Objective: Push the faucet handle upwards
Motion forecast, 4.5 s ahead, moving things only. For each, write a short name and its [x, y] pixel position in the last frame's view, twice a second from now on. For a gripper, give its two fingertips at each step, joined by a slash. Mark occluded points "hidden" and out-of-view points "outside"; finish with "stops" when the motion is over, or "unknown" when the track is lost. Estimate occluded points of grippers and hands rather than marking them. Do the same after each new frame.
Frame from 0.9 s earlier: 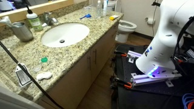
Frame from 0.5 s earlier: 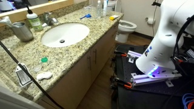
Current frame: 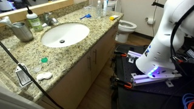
robot gripper: outside outside outside outside [47, 12]/[58, 8] [47, 15]/[56, 10] [47, 16]/[54, 13] [48, 16]/[52, 15] outside outside

